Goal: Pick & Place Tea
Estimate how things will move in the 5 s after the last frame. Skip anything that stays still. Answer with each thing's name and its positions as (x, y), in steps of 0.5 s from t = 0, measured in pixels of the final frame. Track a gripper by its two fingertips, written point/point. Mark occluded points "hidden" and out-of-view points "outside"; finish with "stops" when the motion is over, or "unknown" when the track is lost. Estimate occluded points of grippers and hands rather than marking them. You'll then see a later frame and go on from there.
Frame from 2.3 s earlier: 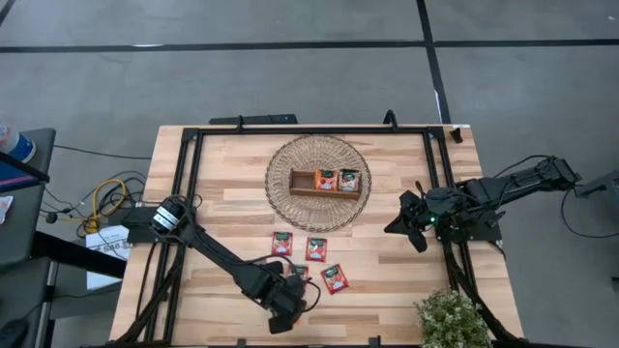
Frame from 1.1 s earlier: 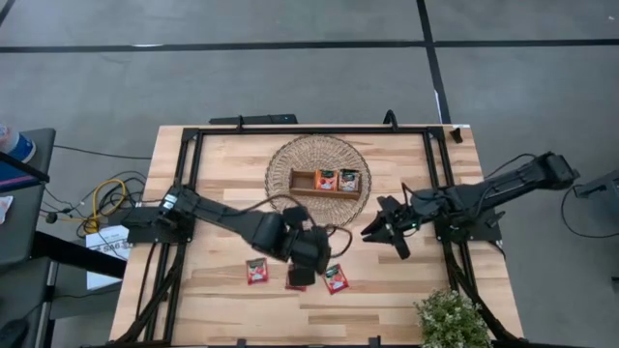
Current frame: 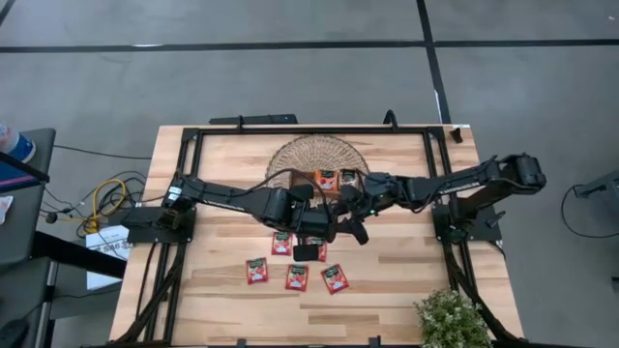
orange tea packet: hidden hidden hidden (325, 197) (329, 185) (329, 178) (326, 179) (327, 181) stops
robot's left gripper: (314, 223)/(314, 223) (313, 223)/(313, 223) (314, 219)/(314, 219) (308, 201)/(310, 212) (290, 196)/(292, 210) (283, 193)/(288, 205) (273, 198)/(279, 209) (267, 200)/(272, 209) (270, 203)/(274, 212) stops
robot's right gripper: (326, 230)/(323, 218) (321, 227)/(320, 221) (320, 224)/(320, 224) (319, 212)/(319, 212) (332, 170)/(332, 170) (332, 169)/(332, 169) (326, 173)/(326, 173) (328, 178)/(328, 178) (327, 184)/(327, 184) (332, 179)/(332, 179) (331, 178)/(331, 178)

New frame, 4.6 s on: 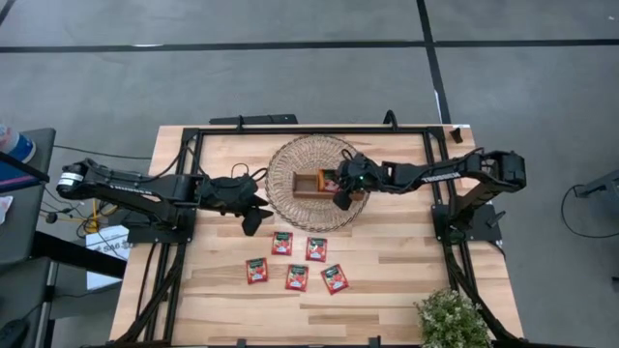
robot's left gripper: (270, 204)/(274, 213) (270, 204)/(274, 213) (270, 204)/(274, 213) (270, 204)/(274, 213) (270, 204)/(274, 213) (270, 206)/(273, 215) (270, 207)/(274, 215) (266, 207)/(271, 216) (261, 210)/(266, 218) (253, 214)/(258, 224) (252, 211)/(257, 220)
robot's right gripper: (332, 180)/(332, 180) (332, 179)/(332, 179) (334, 182)/(334, 182) (334, 188)/(336, 184) (338, 190)/(342, 181) (354, 199)/(355, 190) (378, 242)/(377, 234) (361, 264)/(359, 256) (354, 269)/(352, 261) (350, 271)/(346, 263) (346, 273)/(340, 261)

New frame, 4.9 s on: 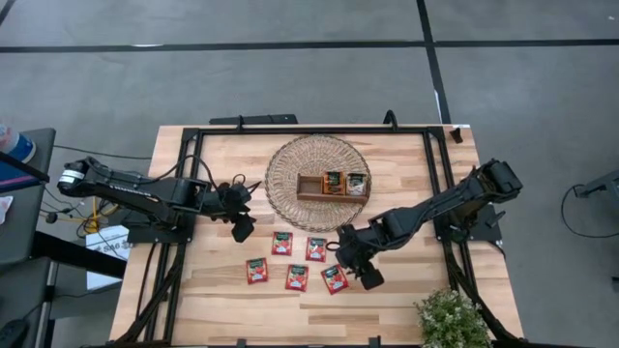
red tea packet: (335, 278) (335, 278) (335, 278) (331, 278) (330, 277) (331, 275) (340, 273) (331, 230) (316, 195) (308, 192) (306, 191)
robot's left gripper: (252, 211)/(257, 220) (252, 211)/(257, 220) (251, 212)/(256, 222) (251, 212)/(255, 222) (251, 213)/(256, 222) (251, 214)/(255, 223) (252, 214)/(257, 223) (275, 209)/(278, 217) (287, 187)/(289, 194) (294, 176)/(301, 183) (299, 180)/(306, 186)
robot's right gripper: (346, 273)/(341, 262) (341, 277)/(335, 265) (343, 275)/(338, 262) (337, 274)/(334, 263) (337, 270)/(335, 265) (338, 268)/(338, 268) (346, 264)/(346, 264) (338, 225)/(338, 225) (322, 189)/(322, 189) (315, 182)/(315, 182) (314, 179)/(314, 179)

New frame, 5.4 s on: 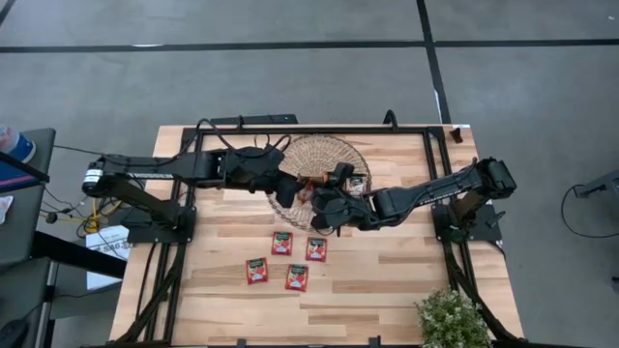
red tea packet: (306, 191) (305, 192) (304, 192) (307, 190) (310, 189) (313, 187) (312, 184) stops
robot's left gripper: (298, 178)/(305, 184) (298, 176)/(305, 182) (300, 179)/(302, 180) (301, 182)/(301, 182) (297, 180)/(297, 180) (316, 179)/(316, 179) (317, 168)/(317, 168) (311, 171)/(311, 171) (314, 174)/(314, 174) stops
robot's right gripper: (312, 181)/(312, 181) (310, 182)/(310, 182) (308, 181)/(308, 181) (305, 187)/(306, 186) (320, 191)/(323, 180) (376, 188)/(381, 176) (393, 184)/(398, 174) (394, 183)/(399, 174) (390, 183)/(395, 175) stops

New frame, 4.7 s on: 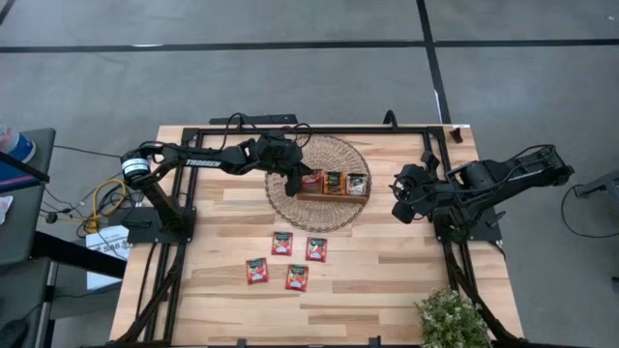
robot's left gripper: (313, 171)/(313, 171) (314, 174)/(314, 174) (312, 172)/(312, 172) (312, 173)/(313, 175) (311, 169)/(313, 176) (303, 150)/(305, 158) (280, 192)/(282, 200) (273, 223)/(279, 230) (281, 246)/(286, 253) (282, 253)/(288, 259) (284, 247)/(287, 257)
robot's right gripper: (389, 186)/(393, 177) (388, 186)/(393, 178) (388, 186)/(392, 178) (388, 186)/(392, 178) (387, 186)/(392, 178) (387, 190)/(391, 182) (386, 192)/(389, 184) (379, 192)/(382, 184) (378, 195)/(381, 187) (392, 204)/(393, 196) (387, 220)/(387, 212)

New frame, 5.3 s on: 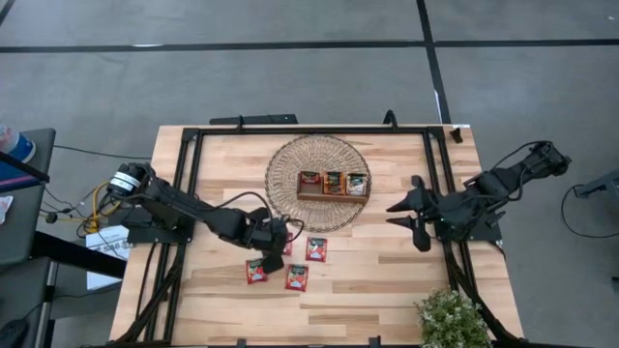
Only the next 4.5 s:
robot's left gripper: (279, 238)/(282, 248) (282, 232)/(284, 241) (281, 231)/(283, 240) (282, 231)/(283, 240) (282, 232)/(283, 241) (284, 236)/(284, 237) (282, 230)/(282, 230) (302, 197)/(302, 197) (318, 185)/(318, 185) (317, 175)/(317, 175)

